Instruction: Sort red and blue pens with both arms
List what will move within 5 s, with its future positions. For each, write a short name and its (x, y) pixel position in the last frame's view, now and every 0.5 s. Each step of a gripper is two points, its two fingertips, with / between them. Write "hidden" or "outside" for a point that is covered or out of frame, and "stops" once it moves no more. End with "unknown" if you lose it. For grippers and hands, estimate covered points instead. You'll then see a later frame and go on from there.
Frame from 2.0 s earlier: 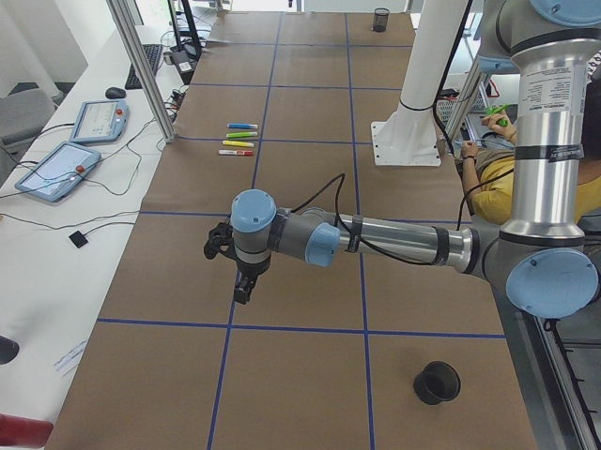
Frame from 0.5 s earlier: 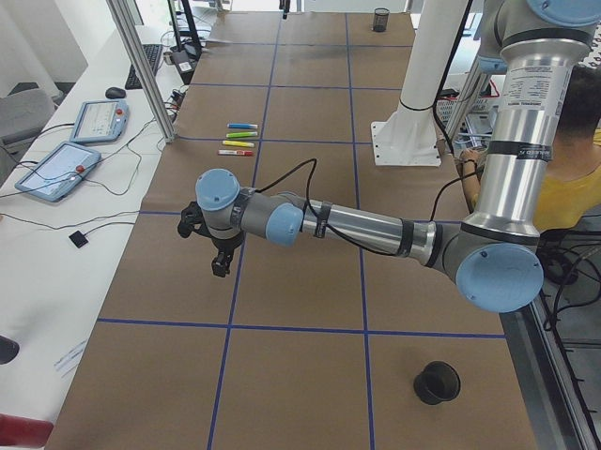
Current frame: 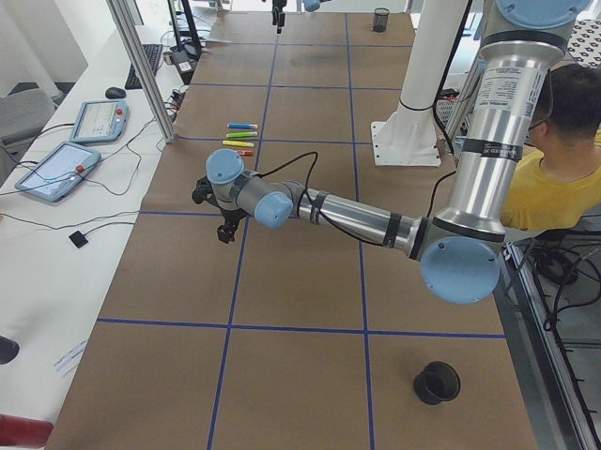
left gripper: (224, 242)/(228, 237) (239, 205)/(242, 202) (244, 186)/(246, 182) (248, 168)/(249, 164) (247, 162)/(248, 158) (244, 159)/(245, 156) (242, 157)/(242, 154) (245, 156)/(245, 153) stops
right gripper: (279, 34)/(279, 31) (277, 44)/(277, 41) stops

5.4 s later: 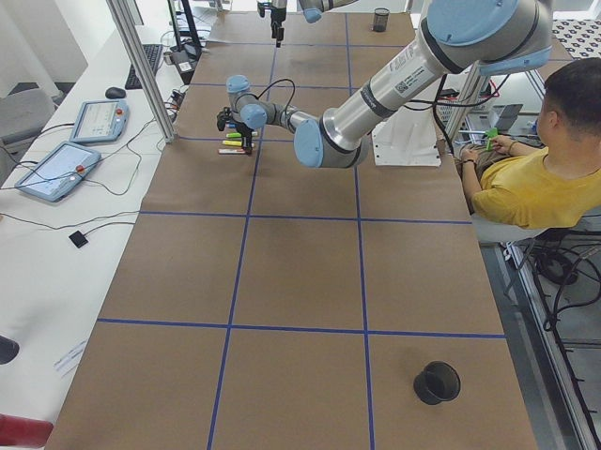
white pen with red cap: (236, 152) (238, 153) (240, 153) (246, 167) (262, 212) (278, 256) (304, 311) (352, 370) (401, 371) (450, 372) hidden
left gripper: (249, 155)/(249, 152) (252, 156)/(252, 153) (254, 157)/(254, 155) (262, 173)/(262, 170) (279, 221)/(280, 217) (297, 269)/(298, 265) (328, 325)/(330, 320) (386, 380)/(385, 374) (429, 370)/(427, 365) (472, 360)/(469, 357) (487, 356)/(484, 353)

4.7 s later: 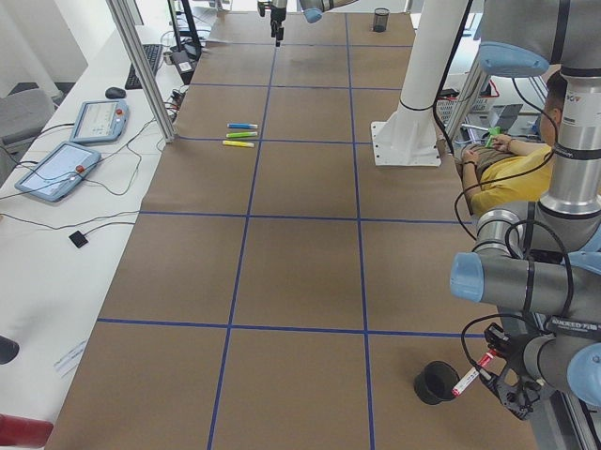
white pen with red cap: (473, 373) hidden hidden hidden (452, 359) (449, 363) (445, 370) (442, 373) (439, 375) stops
left gripper: (492, 355)/(488, 352) (483, 356)/(479, 353) (474, 355)/(471, 353) (467, 348)/(463, 345) (459, 341)/(455, 338) (457, 344)/(452, 341) (454, 350)/(450, 347) (452, 353)/(446, 349) (451, 354)/(442, 350) (449, 356)/(438, 351) (407, 307)/(393, 311)

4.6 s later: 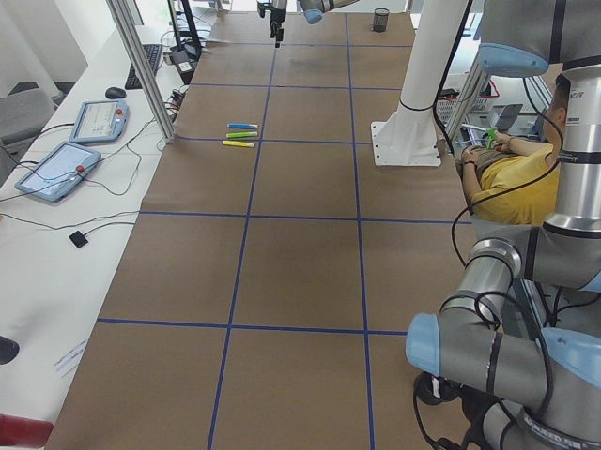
left gripper: (449, 356)/(438, 352) (396, 295)/(382, 300) (352, 319)/(343, 319) (308, 350)/(306, 345) (274, 375)/(276, 365) stops
right gripper: (278, 48)/(278, 45) (278, 49)/(278, 46) (278, 49)/(278, 47) (278, 50)/(278, 47) (276, 56)/(276, 53) (268, 82)/(269, 78) (260, 107)/(261, 104) (256, 122)/(257, 118) (256, 125)/(257, 121) stops

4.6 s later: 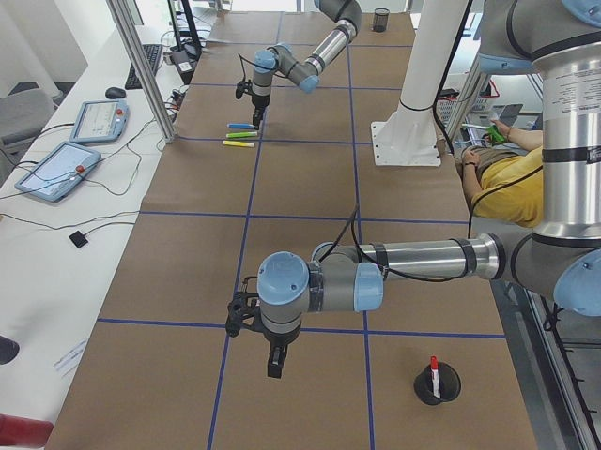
blue pen: (242, 126) (242, 126) (242, 126) (242, 126) (242, 126) (242, 126) (240, 120) (241, 103) (245, 79) (254, 49) (266, 16)
left gripper: (274, 377)/(276, 367) (274, 377)/(276, 366) (274, 376)/(275, 366) (273, 376)/(275, 366) (273, 376)/(275, 366) (273, 376)/(275, 366) (273, 376)/(275, 366) (270, 368)/(272, 358) (263, 354)/(265, 344) stops
right gripper: (255, 129)/(256, 126) (255, 130)/(255, 126) (254, 130)/(254, 126) (254, 130)/(254, 126) (254, 130)/(254, 126) (254, 130)/(254, 126) (253, 124)/(253, 121) (254, 106)/(254, 103) (258, 80)/(258, 77) (266, 49)/(266, 46) (277, 14)/(277, 11)

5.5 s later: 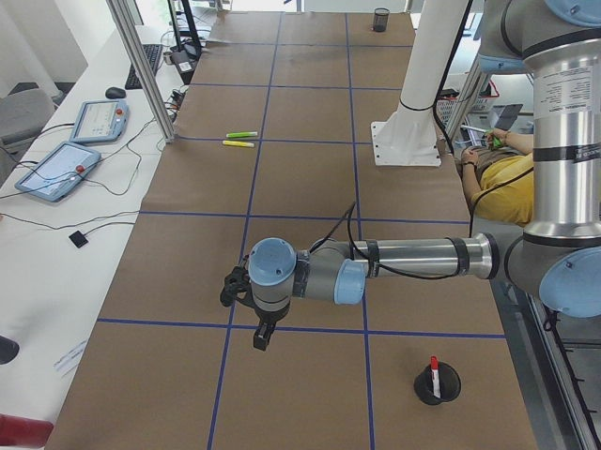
blue pen: hidden hidden hidden hidden (375, 2) (382, 5) (387, 7) (388, 7) (389, 9) (389, 12) (387, 15)

